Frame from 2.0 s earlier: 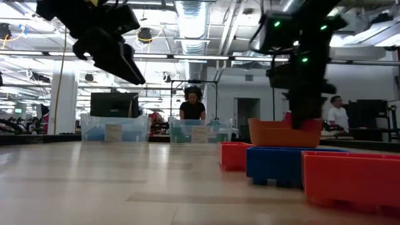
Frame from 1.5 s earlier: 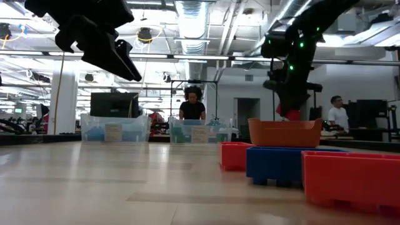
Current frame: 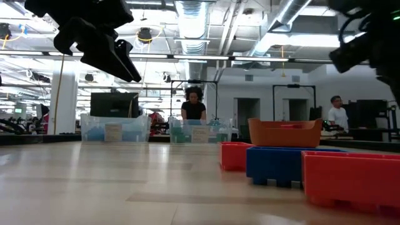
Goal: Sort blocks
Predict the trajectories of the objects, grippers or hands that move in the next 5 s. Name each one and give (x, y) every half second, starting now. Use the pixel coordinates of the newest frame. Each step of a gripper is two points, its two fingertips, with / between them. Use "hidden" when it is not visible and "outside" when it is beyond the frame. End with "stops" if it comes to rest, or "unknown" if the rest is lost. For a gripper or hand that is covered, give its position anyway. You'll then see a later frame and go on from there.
green block: hidden hidden hidden hidden hidden (271, 108) (243, 101) (207, 107) (198, 126) (198, 130) (198, 130)
robot's left gripper: (140, 79)/(132, 79) (139, 79)/(132, 80) (138, 81)/(130, 82) (137, 81)/(130, 82) (138, 81)/(130, 82) (139, 80)/(132, 81) (141, 78)/(135, 79) (136, 86)/(129, 88) (127, 92)/(120, 95) (125, 92)/(115, 93) (142, 92)/(123, 95)
robot's right gripper: outside outside outside outside outside (321, 122)/(323, 123) (235, 94)/(240, 97) (197, 101)/(203, 101) (193, 118)/(202, 117) (200, 81)/(207, 81) (275, 70)/(282, 68)

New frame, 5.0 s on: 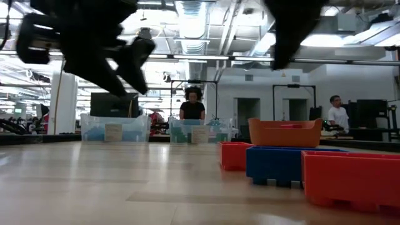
red block: (239, 156) (239, 156) (238, 156) (232, 153) (227, 150) (229, 151) (212, 94) (141, 54) (70, 14) hidden hidden
robot's left gripper: (142, 92)/(123, 95) (205, 103)/(177, 114) (241, 143)/(207, 159) (226, 153)/(198, 165) (222, 155)/(201, 164) (216, 158)/(204, 163) (200, 110)/(190, 111) (107, 93)/(94, 90) (55, 34)/(40, 25) outside outside
robot's right gripper: (275, 70)/(282, 68) (373, 77)/(378, 72) outside (385, 63)/outside (362, 69)/(376, 67) (362, 69)/(377, 67) (365, 68)/(378, 67) (361, 102)/(375, 90) (303, 122)/(314, 108) (297, 113)/(307, 100) (276, 86)/(288, 81)

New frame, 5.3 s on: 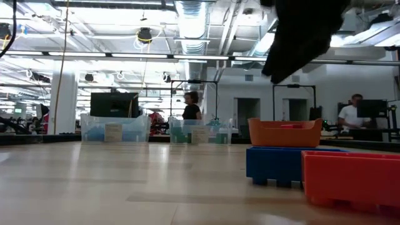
blue block: (296, 166) (296, 166) (296, 166) (296, 166) (298, 167) (297, 167) (244, 134) hidden hidden hidden hidden
red block: (359, 181) (359, 181) (359, 181) (359, 181) (370, 181) (374, 181) stops
robot's left gripper: outside (57, 48)/(32, 46) (68, 53)/(48, 53) (58, 54)/(33, 52) (55, 55)/(30, 54) (53, 55)/(26, 54) (74, 68)/(49, 71) (112, 61)/(90, 58) (133, 46)/(114, 36) (142, 21)/(123, 8) outside
robot's right gripper: (264, 78)/(272, 83) (291, 76)/(290, 91) (242, 106)/(255, 104) (245, 129)/(256, 120) (271, 183)/(274, 161) (265, 184)/(268, 165) (226, 144)/(230, 138) (160, 62)/(171, 63) (119, 5)/(133, 10) outside outside

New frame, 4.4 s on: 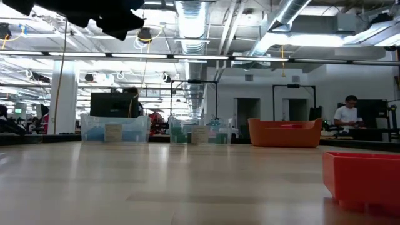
blue block: hidden hidden (116, 6) (119, 48) (124, 95) (126, 114) (126, 128) (128, 131) stops
red block: (374, 181) (374, 181) (374, 181) (374, 181) (374, 181) (374, 181) (374, 181) (375, 181) (376, 179) (357, 153) (316, 92)
robot's left gripper: (142, 24)/(123, 11) outside outside (133, 77)/(129, 76) (126, 108)/(129, 107) (121, 120)/(124, 122) (125, 101)/(130, 103) (138, 65)/(139, 64) (141, 55)/(139, 51) (134, 59)/(130, 55) (134, 58)/(129, 53)
robot's right gripper: outside outside outside (169, 14)/(192, 24) (176, 29)/(204, 42) (184, 12)/(214, 32) (235, 32)/(257, 54) (356, 76)/(338, 91) (379, 189)/(356, 161) (380, 219)/(360, 185) (326, 148)/(326, 140)

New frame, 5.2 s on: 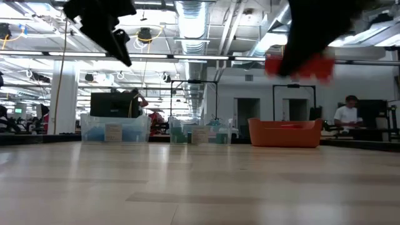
red block: (299, 67) (187, 1) hidden hidden hidden hidden hidden (31, 24) hidden hidden hidden
robot's left gripper: (131, 64)/(123, 58) (128, 40)/(107, 26) outside outside outside outside outside outside outside outside (1, 8)/outside
robot's right gripper: (285, 83)/(290, 80) outside/(173, 1) outside outside outside outside outside (216, 55)/(233, 61) (227, 56)/(245, 63) (345, 91)/(353, 98) outside

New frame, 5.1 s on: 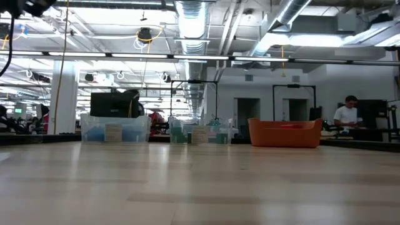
robot's left gripper: (14, 12)/outside (45, 23)/(9, 6) (51, 26)/(17, 11) (50, 27)/(16, 11) (46, 26)/(11, 10) (44, 29)/(9, 14) (43, 31)/(9, 16) (38, 30)/outside (35, 31)/outside (35, 31)/outside (32, 33)/outside

